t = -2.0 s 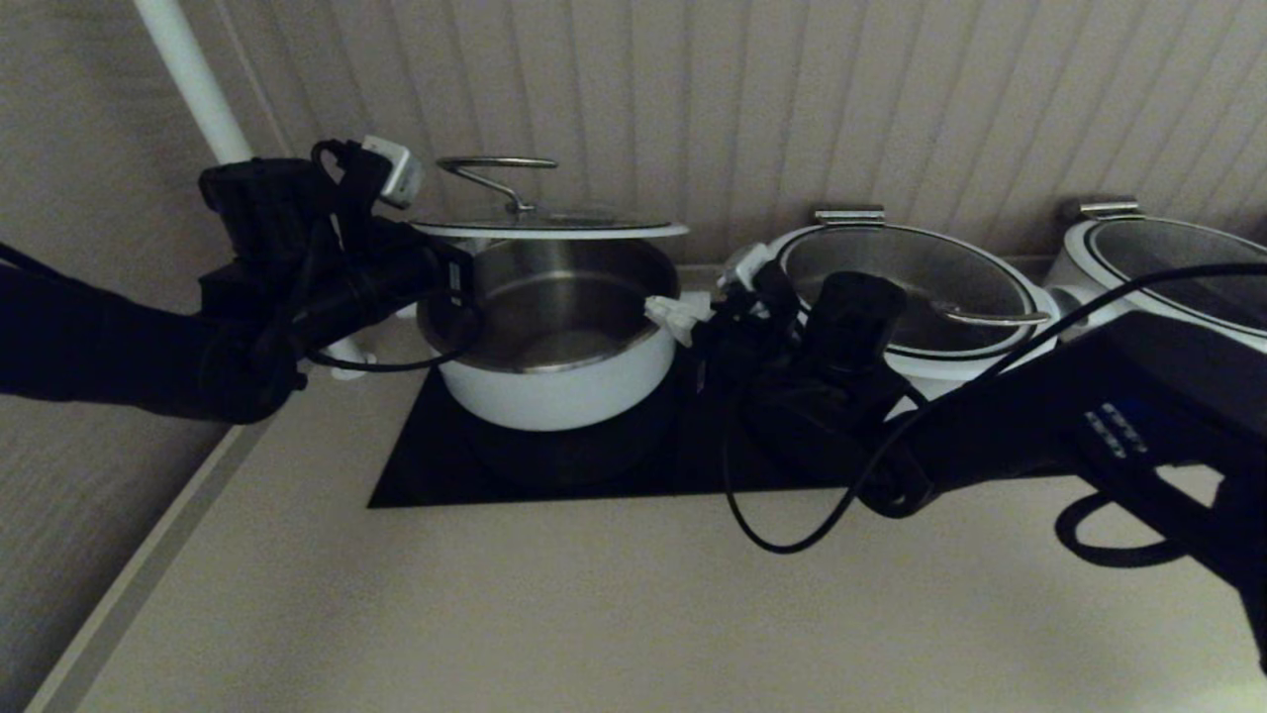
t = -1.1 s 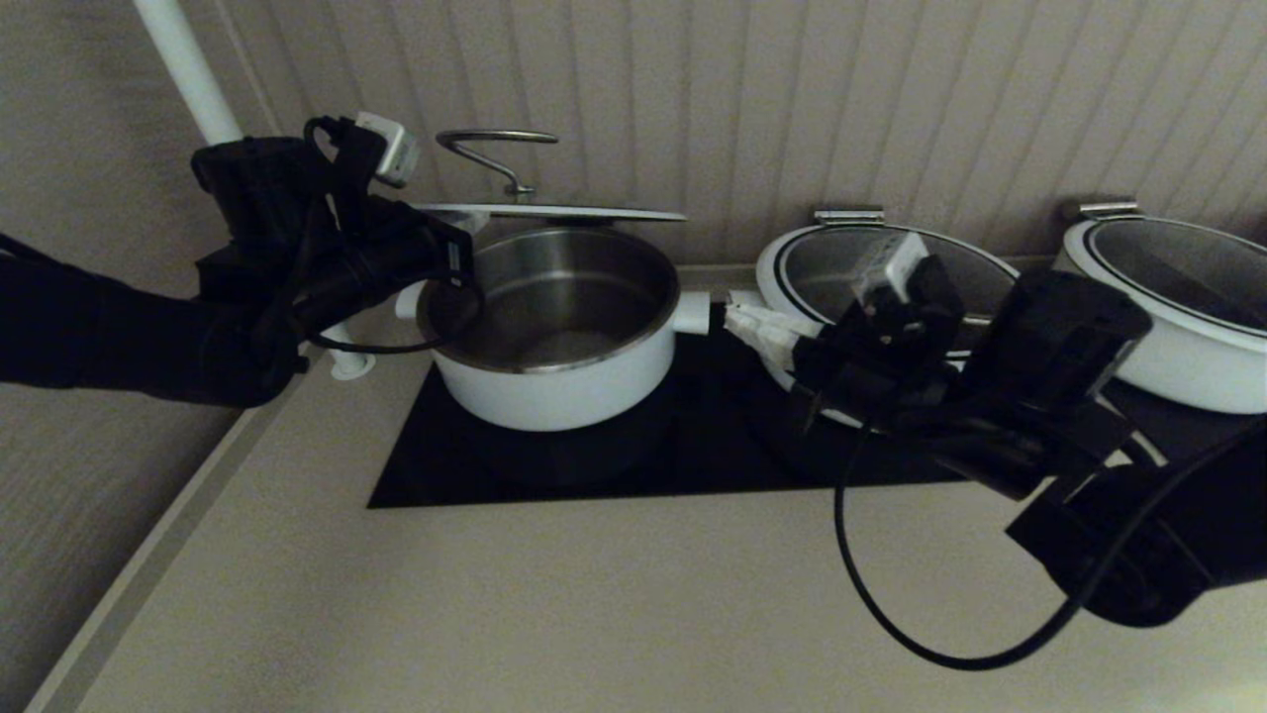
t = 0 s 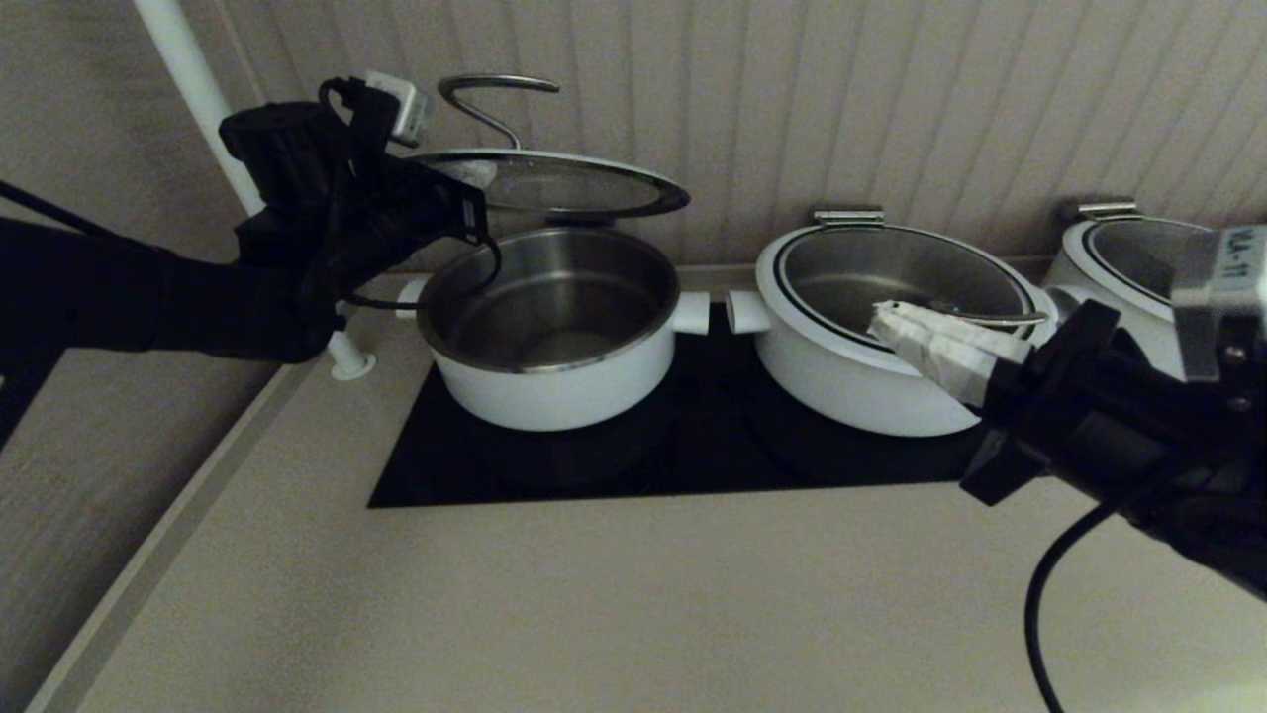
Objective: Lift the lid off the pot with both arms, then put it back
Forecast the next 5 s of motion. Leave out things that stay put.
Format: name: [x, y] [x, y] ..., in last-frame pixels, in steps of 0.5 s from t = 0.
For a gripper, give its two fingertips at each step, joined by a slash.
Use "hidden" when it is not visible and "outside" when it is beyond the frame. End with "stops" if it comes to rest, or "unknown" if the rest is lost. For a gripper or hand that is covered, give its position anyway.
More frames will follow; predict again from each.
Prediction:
glass pot lid with white rim and metal handle: [542, 182] [541, 166] [541, 142] [541, 130] stops
robot's left gripper: [485, 152]/[487, 153] [481, 130]/[484, 130] [476, 95]/[479, 96] [474, 75]/[477, 76] [471, 64]/[474, 65] [473, 67]/[475, 68] [470, 63]/[473, 63] [467, 70]/[470, 71] [462, 77]/[465, 78] [449, 104]/[453, 104] [421, 85]/[424, 86]
robot's right gripper: [875, 329]/[878, 325] [906, 334]/[909, 330] [922, 344]/[925, 340] [924, 346]/[927, 342] [923, 351]/[926, 347] [925, 369]/[927, 364] [928, 369]/[931, 365] [930, 368]/[933, 363] [932, 367]/[935, 362] [937, 365]/[940, 360] [979, 415]/[982, 411]

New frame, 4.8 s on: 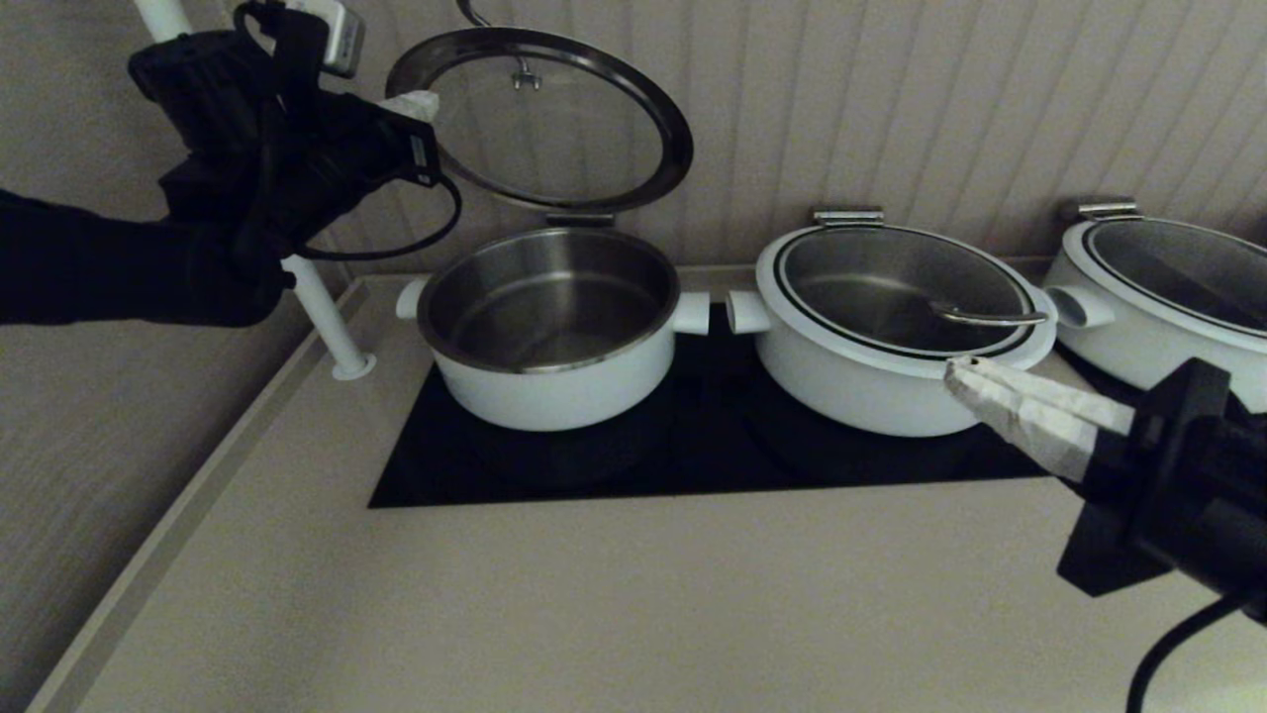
robot's left gripper: [427, 86]/[430, 87] [414, 75]/[417, 76] [409, 70]/[412, 71] [410, 72]/[413, 72] [410, 73]/[413, 74] [410, 74]/[414, 74] [416, 84]/[420, 85] [416, 81]/[419, 82] [414, 58]/[417, 59] [404, 8]/[408, 9] outside
robot's right gripper: [945, 385]/[948, 380] [1067, 449]/[1071, 445] [1219, 534]/[1224, 531] outside outside outside outside outside outside stops

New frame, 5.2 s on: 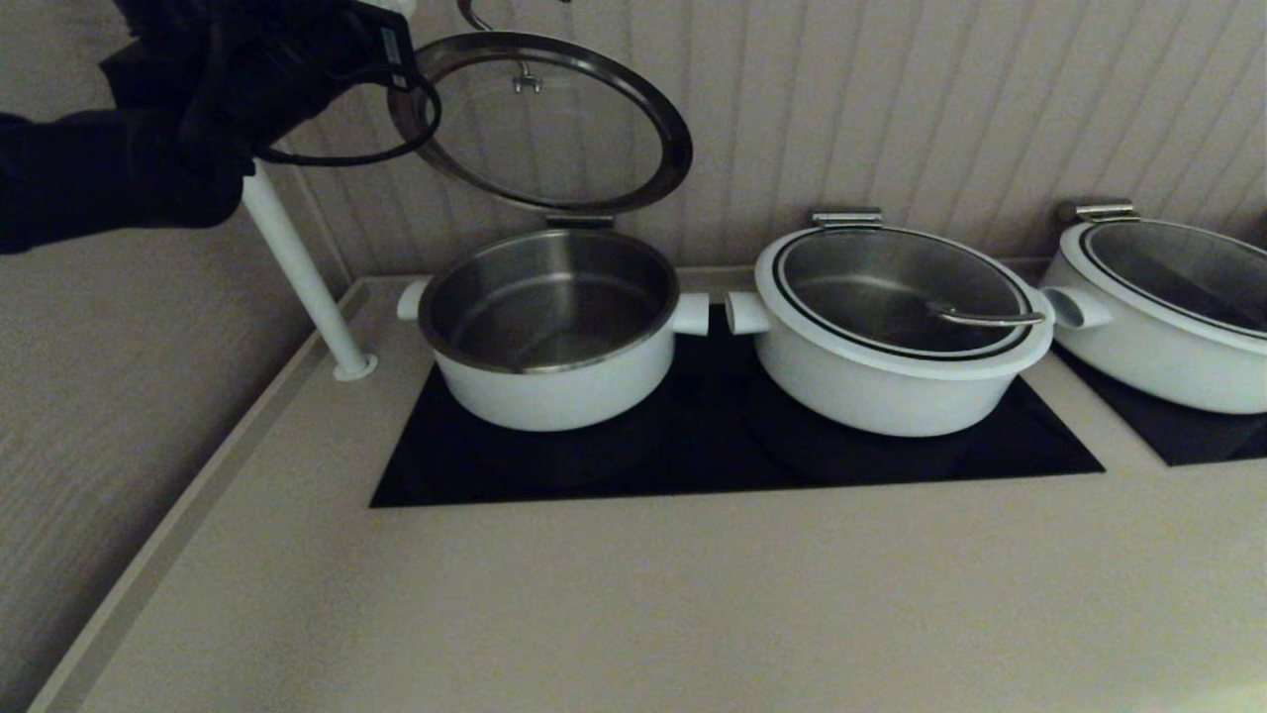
robot's left gripper: outside outside [430, 4]/[434, 4] [441, 10]/[444, 11] [442, 16]/[445, 17] [441, 26]/[444, 27] [435, 34]/[438, 35] [430, 47]/[434, 48] [425, 40]/[428, 41] outside [434, 20]/[437, 21]

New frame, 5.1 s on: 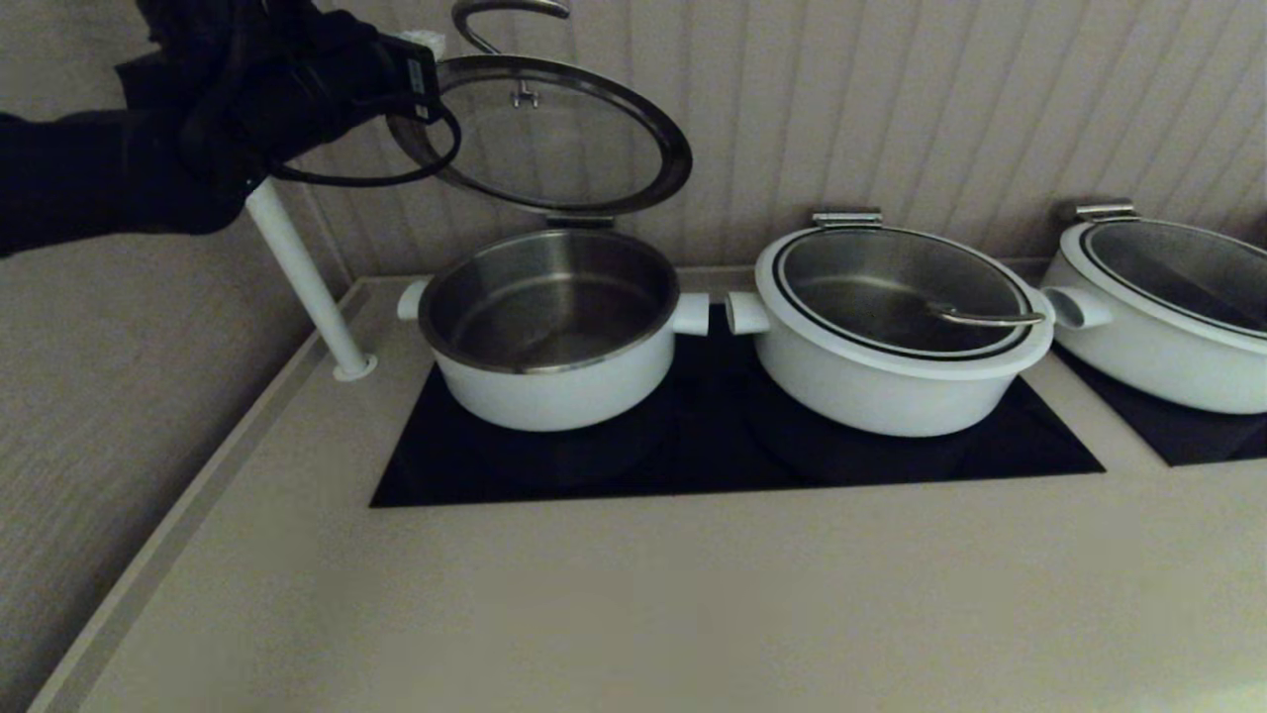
glass pot lid with white rim and metal handle: [541, 135] [541, 140] [541, 145] [541, 152] [542, 169] [542, 183] [542, 188] [542, 192] [544, 201] [544, 211] [544, 228]
robot's left gripper: [437, 26]/[440, 27] [442, 36]/[445, 37] [441, 46]/[445, 47] [439, 63]/[442, 64] [440, 104]/[443, 105] [436, 124]/[440, 125] [433, 131]/[436, 131] [429, 135]/[432, 136] [434, 164]/[437, 165] [439, 177]/[442, 178] [442, 193]/[444, 194]

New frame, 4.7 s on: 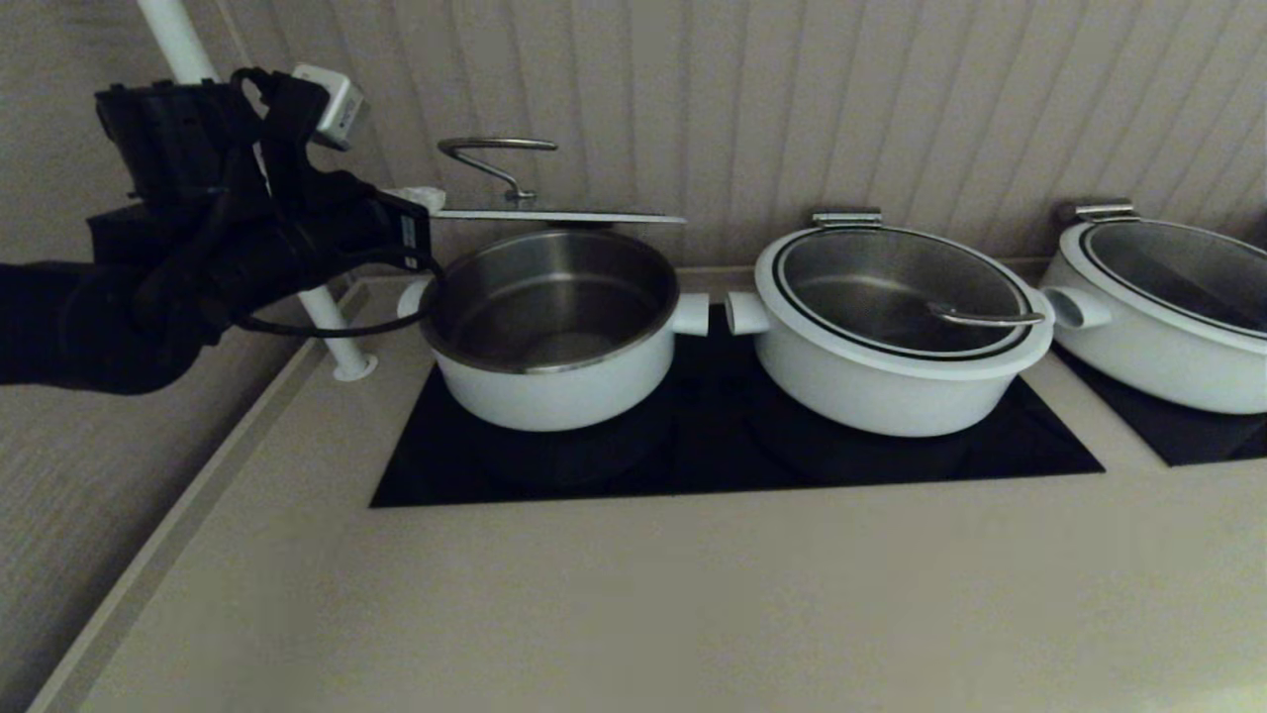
glass pot lid with white rim and metal handle: [544, 214] [544, 235] [544, 261] [544, 262] [544, 267] [545, 269] [547, 278] [548, 286] stops
robot's left gripper: [440, 183]/[443, 184] [443, 206]/[446, 206] [443, 237]/[446, 237] [443, 270]/[445, 271] [445, 291]/[447, 292] [446, 282]/[449, 283] [453, 299]/[456, 300] [455, 320]/[457, 321] [454, 338]/[456, 339] [453, 349]/[456, 350] [443, 346]/[446, 347]

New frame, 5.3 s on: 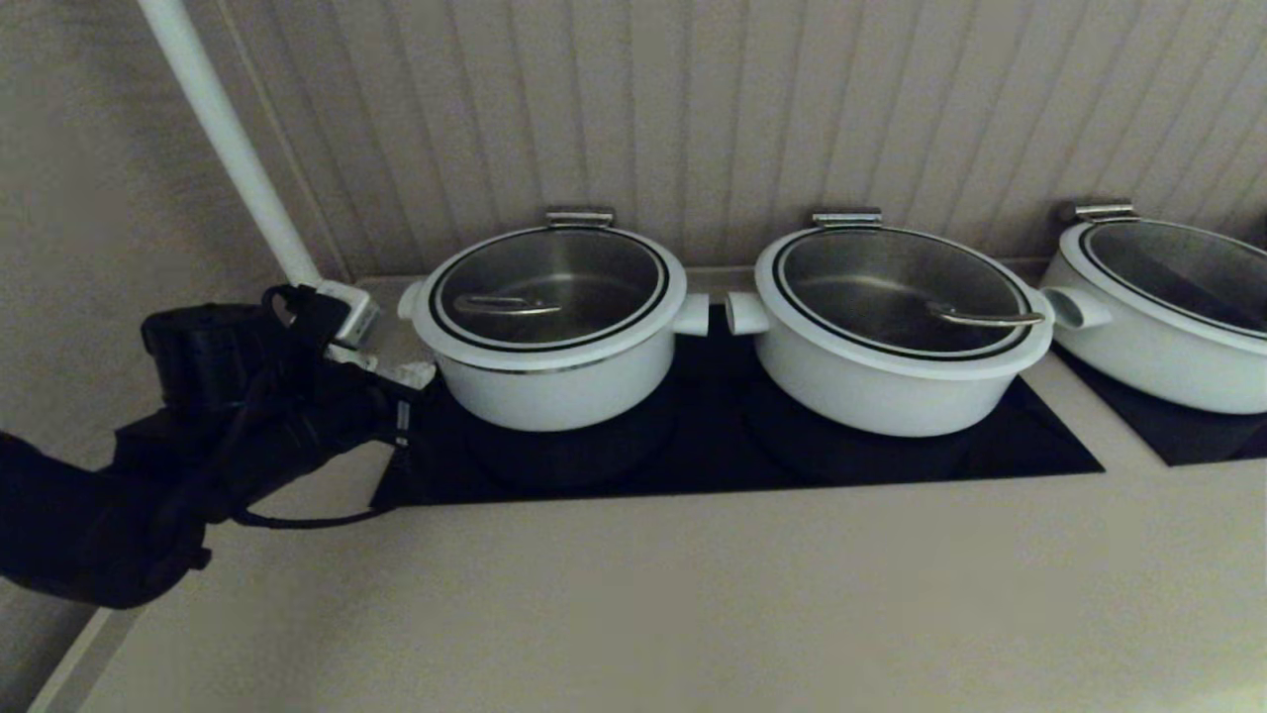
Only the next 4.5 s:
robot's left gripper: [430, 359]/[433, 360] [424, 369]/[427, 370] [428, 343]/[431, 344] [438, 325]/[440, 326] [442, 365]/[445, 366] [433, 396]/[436, 396] [397, 429]/[400, 429] [325, 438]/[328, 438] [206, 473]/[211, 473] [73, 593]/[80, 592]

